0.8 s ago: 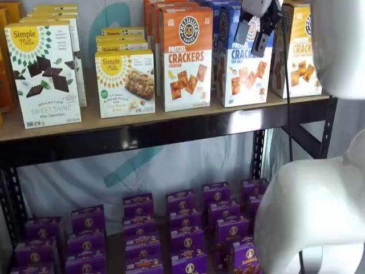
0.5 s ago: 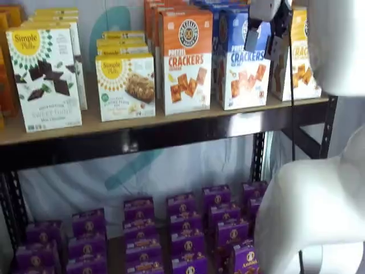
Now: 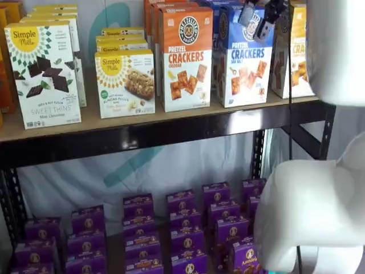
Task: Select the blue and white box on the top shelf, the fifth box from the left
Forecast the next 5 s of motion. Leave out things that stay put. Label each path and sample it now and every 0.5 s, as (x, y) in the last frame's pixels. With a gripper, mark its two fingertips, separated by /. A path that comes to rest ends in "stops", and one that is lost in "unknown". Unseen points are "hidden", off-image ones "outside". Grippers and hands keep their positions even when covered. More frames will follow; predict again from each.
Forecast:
blue and white pretzel crackers box: (246, 55) (246, 55) (246, 55) (246, 55) (246, 55) (246, 56) (247, 56) (248, 56) (249, 55) (250, 55) (261, 62)
robot gripper: (244, 25)/(259, 42) (237, 3)/(248, 22) (238, 3)/(244, 19) (238, 4)/(242, 20) (240, 8)/(244, 23) (242, 14)/(248, 30) (243, 21)/(249, 32) (244, 26)/(250, 33) (246, 25)/(251, 31) (249, 23)/(254, 29) (259, 29)/(265, 35)

